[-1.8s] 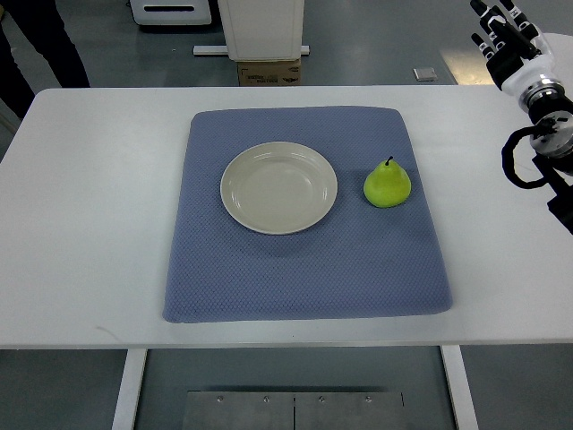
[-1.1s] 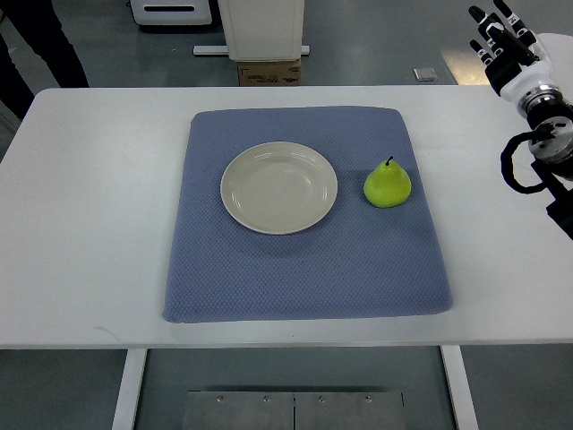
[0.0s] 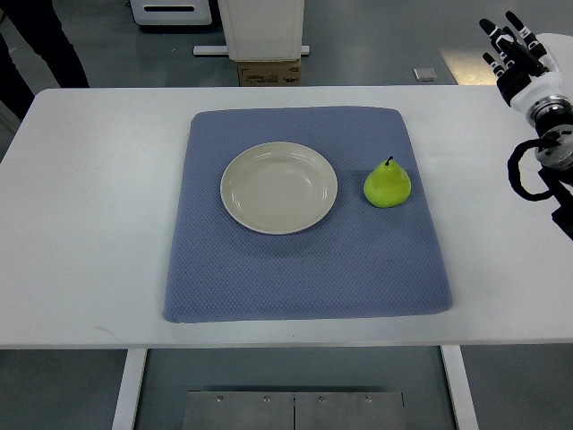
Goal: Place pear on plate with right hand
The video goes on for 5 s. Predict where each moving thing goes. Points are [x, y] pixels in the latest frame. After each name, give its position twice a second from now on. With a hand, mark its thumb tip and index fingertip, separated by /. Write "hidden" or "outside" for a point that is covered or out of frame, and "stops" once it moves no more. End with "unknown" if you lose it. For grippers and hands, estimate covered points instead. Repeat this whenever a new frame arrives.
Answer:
black and white robot hand: [482, 21]/[508, 13] [467, 39]/[492, 28] [417, 74]/[438, 44] [416, 117]/[425, 72] [414, 157]/[413, 100] [404, 180]/[402, 124] [393, 195]/[391, 140] [384, 197]/[383, 145] [381, 204]/[380, 155] stops

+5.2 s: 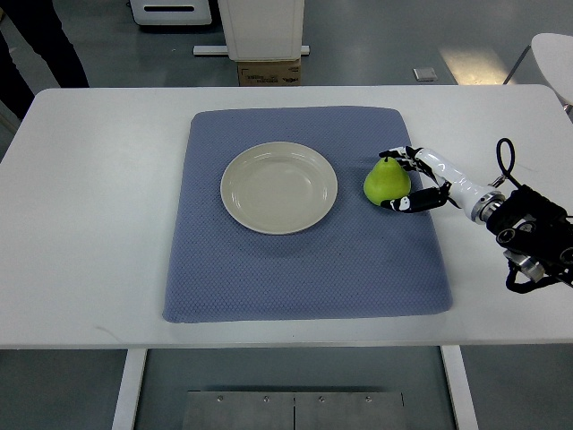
green pear: [388, 184] [388, 185] [387, 185] [384, 186] [379, 173] [376, 143] [374, 113] [348, 108] [301, 131] [276, 157] [273, 176]
black and white robot hand: [381, 204]/[379, 155] [379, 208]/[376, 156] [377, 218]/[372, 164] [374, 210]/[370, 164] [368, 195]/[366, 151] [365, 166]/[363, 120] [361, 137]/[361, 89] [336, 133]/[335, 83] [290, 156]/[286, 107] [266, 181]/[260, 134] [264, 198]/[257, 153]

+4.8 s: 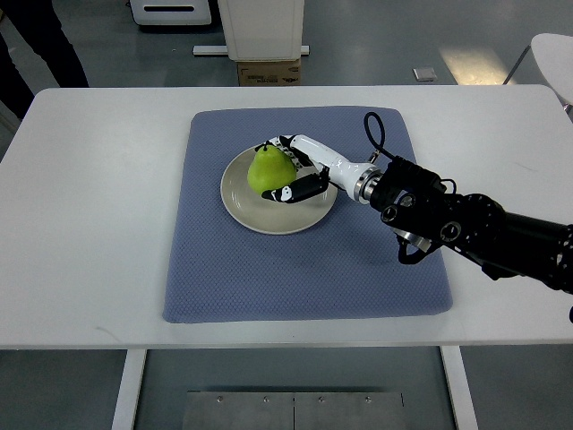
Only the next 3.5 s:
green pear: [271, 172] [275, 180] [278, 187] [275, 190] stops
black and white robot hand: [262, 194]/[255, 149] [266, 203]/[259, 157] [270, 211]/[262, 163] [270, 207]/[260, 150] [274, 157]/[274, 100] [341, 114]/[360, 76] [416, 107]/[442, 90] [445, 109]/[470, 99]

